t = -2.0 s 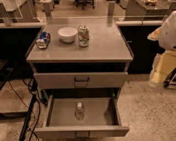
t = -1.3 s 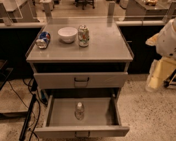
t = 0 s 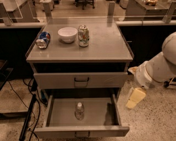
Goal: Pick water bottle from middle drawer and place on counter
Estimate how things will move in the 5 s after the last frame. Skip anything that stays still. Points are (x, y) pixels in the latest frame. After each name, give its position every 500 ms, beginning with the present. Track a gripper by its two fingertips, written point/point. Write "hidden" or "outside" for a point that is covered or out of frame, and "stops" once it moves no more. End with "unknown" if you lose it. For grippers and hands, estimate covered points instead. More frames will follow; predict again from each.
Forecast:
robot gripper with yellow fingers: (128, 108)/(129, 70) (123, 112)/(124, 77) (116, 117)/(119, 83) (113, 120)/(116, 87) (106, 124)/(110, 93) (101, 124)/(106, 95) (96, 124)/(103, 97) (93, 125)/(101, 98) (86, 126)/(95, 101) (83, 124)/(93, 101) (81, 123)/(91, 100)

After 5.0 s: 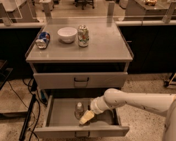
clear plastic water bottle: (79, 111) (79, 111) (79, 111) (80, 111) (80, 110) (80, 109) (80, 107) (80, 104) (83, 102) (86, 99) (90, 96)
robot gripper with yellow fingers: (81, 123)/(91, 100) (79, 120)/(89, 100) (77, 118)/(86, 99) (76, 115)/(84, 100) (77, 111)/(81, 103) (77, 110)/(81, 102) (76, 108)/(81, 100) (77, 105)/(82, 98) (79, 103)/(84, 95) (82, 100)/(88, 92) (85, 98)/(91, 89)

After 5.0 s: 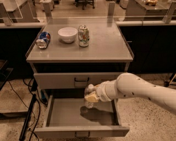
clear plastic water bottle: (90, 96) (93, 90) (100, 81) (101, 79) (101, 77) (103, 72) (107, 60) (109, 57) (116, 41) (116, 38) (114, 36)
robot gripper with yellow fingers: (85, 98)/(91, 89) (88, 91)/(94, 83) (95, 82)/(101, 74) (95, 80)/(101, 72) (95, 78)/(102, 70) (97, 73)/(103, 65) (100, 62)/(107, 54) (102, 59)/(109, 51) (109, 43)/(116, 34) (109, 40)/(116, 31) (108, 37)/(114, 29)

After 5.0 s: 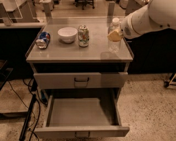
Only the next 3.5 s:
clear plastic water bottle: (114, 36) (115, 34) (115, 33) (112, 34) (110, 35) (108, 36) stops
robot gripper with yellow fingers: (108, 37)/(114, 29) (108, 35)/(114, 27) (109, 33)/(114, 25) (107, 34)/(112, 26) (105, 36)/(110, 27) (103, 36)/(109, 27) stops

